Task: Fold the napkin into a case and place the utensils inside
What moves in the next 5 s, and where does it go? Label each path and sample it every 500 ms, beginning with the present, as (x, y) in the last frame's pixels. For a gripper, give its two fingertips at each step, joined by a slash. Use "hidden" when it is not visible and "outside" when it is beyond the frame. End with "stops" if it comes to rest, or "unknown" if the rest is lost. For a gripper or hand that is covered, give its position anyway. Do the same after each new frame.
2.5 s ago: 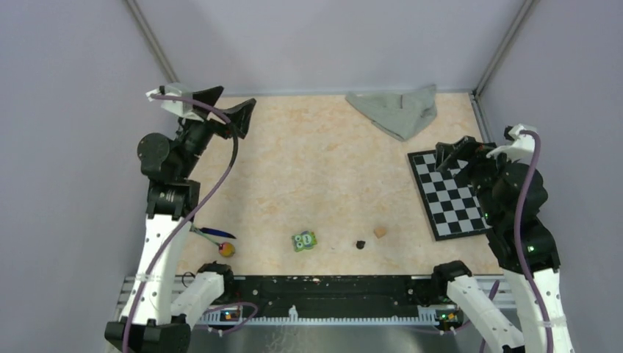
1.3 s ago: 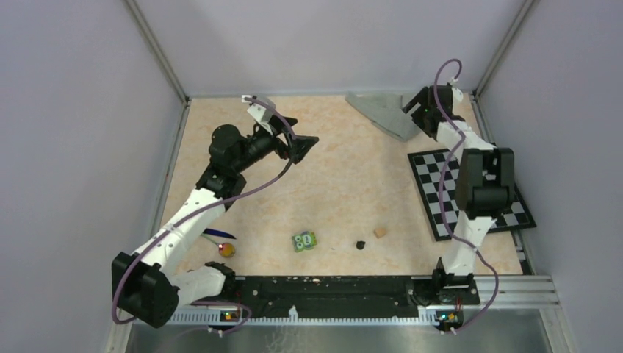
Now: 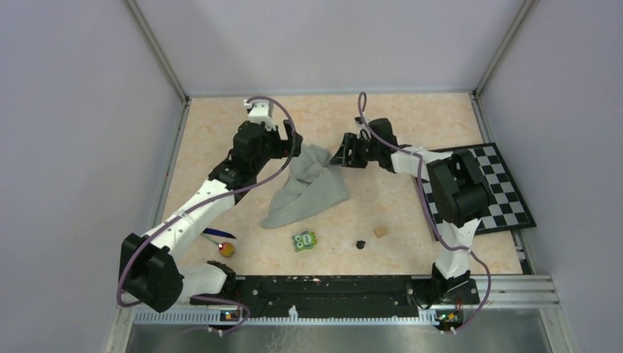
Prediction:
grey-green cloth napkin: (309, 188) (309, 188) (309, 188) (309, 186) (310, 183) (310, 180) (311, 178) (311, 175) (311, 168) (311, 164) (311, 160)
robot's left gripper: (275, 137)/(301, 137) (262, 208)/(278, 197) (262, 220)/(277, 213) (277, 198)/(277, 198) (252, 85)/(252, 85) (249, 192)/(249, 192) (256, 189)/(256, 189) (257, 189)/(257, 189) (247, 202)/(247, 202) (252, 199)/(252, 199) (256, 196)/(256, 196)
robot's right gripper: (330, 163)/(340, 165) (328, 168)/(340, 170) (329, 173)/(342, 173) (329, 176)/(329, 176) (334, 95)/(335, 95) (340, 187)/(358, 187) (348, 179)/(363, 176) (328, 186)/(329, 185) (308, 84)/(318, 80) (353, 150)/(376, 147) (372, 169)/(385, 173)

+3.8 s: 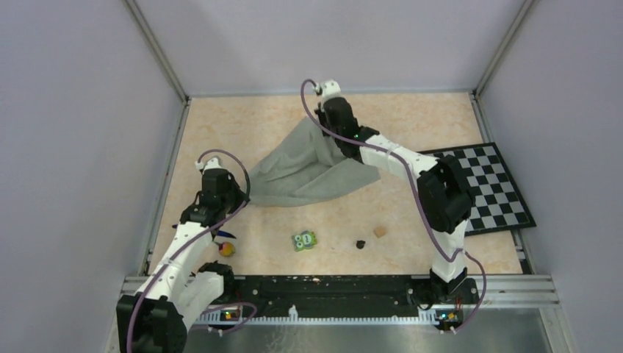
grey-green cloth napkin: (311, 170) (311, 165) (311, 161) (311, 158) (309, 158) (315, 143) (312, 145) (309, 146) (308, 141) (308, 152) (308, 153)
robot's left gripper: (247, 197)/(247, 197) (250, 200)/(250, 200) (255, 196)/(255, 196) (257, 194)/(257, 194) (255, 193)/(255, 193) (239, 143)/(239, 143) (178, 90)/(178, 90) (200, 55)/(200, 55) (233, 69)/(233, 69) (213, 103)/(233, 93) (250, 165)/(267, 154)
robot's right gripper: (326, 119)/(326, 119) (335, 127)/(355, 122) (371, 160)/(387, 164) (369, 172)/(382, 176) (373, 172)/(373, 172) (388, 114)/(388, 114) (428, 75)/(429, 75) (401, 56)/(401, 56) (378, 75)/(379, 75) (361, 124)/(379, 126) (348, 155)/(364, 157)

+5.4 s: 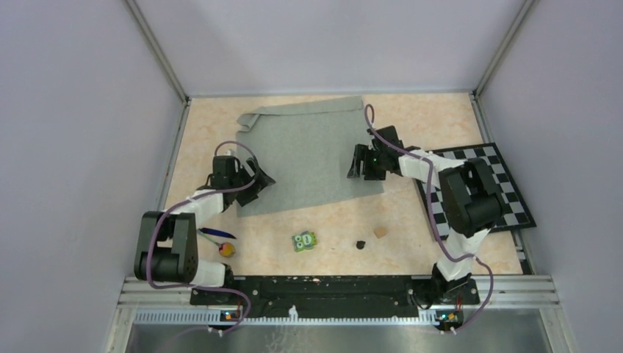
grey-green cloth napkin: (308, 156) (307, 174) (307, 177) (307, 177) (307, 176) (306, 173) (305, 171) stops
robot's left gripper: (258, 195)/(274, 182) (255, 212)/(270, 196) (238, 154)/(250, 136) (230, 137)/(241, 126) (235, 140)/(248, 130) (240, 123)/(244, 120) (214, 111)/(232, 101) (260, 137)/(276, 126) (271, 139)/(287, 129) (268, 161)/(285, 153) (248, 199)/(268, 183)
robot's right gripper: (349, 177)/(364, 179) (355, 195)/(373, 198) (353, 124)/(366, 133) (354, 122)/(362, 129) (354, 120)/(360, 126) (348, 106)/(351, 108) (332, 100)/(342, 106) (352, 116)/(363, 123) (347, 112)/(355, 118) (353, 79)/(354, 90) (358, 110)/(371, 119)

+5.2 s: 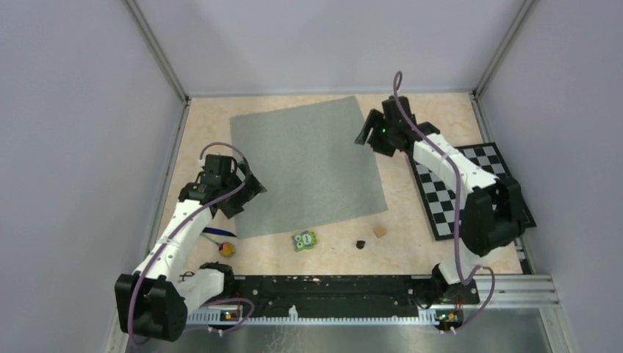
grey-green cloth napkin: (305, 167) (305, 167) (305, 167) (305, 167) (305, 167) (305, 167) (316, 170) (322, 173) (322, 173) (321, 170) (314, 157)
robot's left gripper: (244, 208)/(264, 190) (240, 216)/(259, 196) (238, 216)/(257, 196) (236, 216)/(256, 197) (234, 214)/(255, 196) (229, 211)/(250, 193) (235, 220)/(250, 204) (254, 242)/(267, 229) (262, 253)/(272, 239) (268, 248)/(272, 242) (262, 181)/(262, 181)
robot's right gripper: (359, 141)/(375, 149) (380, 195)/(390, 201) (380, 207)/(389, 212) (379, 205)/(389, 210) (379, 203)/(390, 208) (379, 204)/(385, 208) (393, 208)/(393, 208) (408, 202)/(408, 202) (405, 203)/(405, 203) (405, 203)/(405, 203) (382, 167)/(382, 167)

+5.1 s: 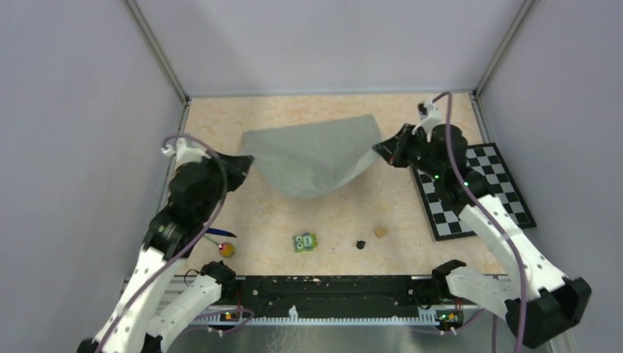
grey-green cloth napkin: (312, 154) (300, 166) (308, 161) (314, 143) (321, 139) (322, 140) (323, 141) (316, 148) (311, 153) stops
robot's left gripper: (251, 157)/(251, 157) (198, 101)/(198, 101) (232, 82)/(232, 82) (239, 103)/(239, 103) (266, 151)/(266, 151) (264, 151)/(264, 151) (281, 169)/(281, 169) (269, 177)/(269, 177) (252, 171)/(252, 171) (250, 174)/(250, 174) (255, 185)/(255, 185)
robot's right gripper: (376, 145)/(376, 145) (412, 89)/(412, 89) (379, 91)/(379, 91) (367, 97)/(367, 97) (375, 131)/(375, 131) (381, 130)/(381, 130) (385, 136)/(385, 136) (382, 153)/(382, 153) (376, 153)/(376, 153) (378, 153)/(379, 153) (377, 164)/(377, 164)

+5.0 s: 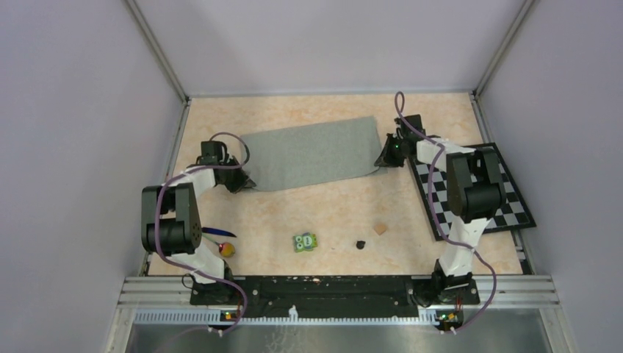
grey-green cloth napkin: (311, 154) (312, 154) (312, 155) (313, 158) (314, 162) (317, 170) (317, 171) (315, 170) stops
robot's left gripper: (254, 185)/(254, 185) (250, 173)/(250, 173) (251, 188)/(252, 187) (246, 173)/(258, 162) (252, 182)/(265, 170) (250, 179)/(265, 166) (260, 148)/(271, 135) (251, 145)/(263, 130) (254, 141)/(265, 127) (251, 139)/(263, 125) (251, 146)/(267, 134)
robot's right gripper: (377, 164)/(377, 164) (376, 161)/(377, 161) (375, 164)/(377, 165) (368, 140)/(377, 143) (369, 165)/(377, 168) (369, 156)/(380, 160) (361, 139)/(369, 144) (372, 134)/(380, 139) (351, 131)/(358, 136) (375, 128)/(382, 134) (336, 154)/(345, 156)

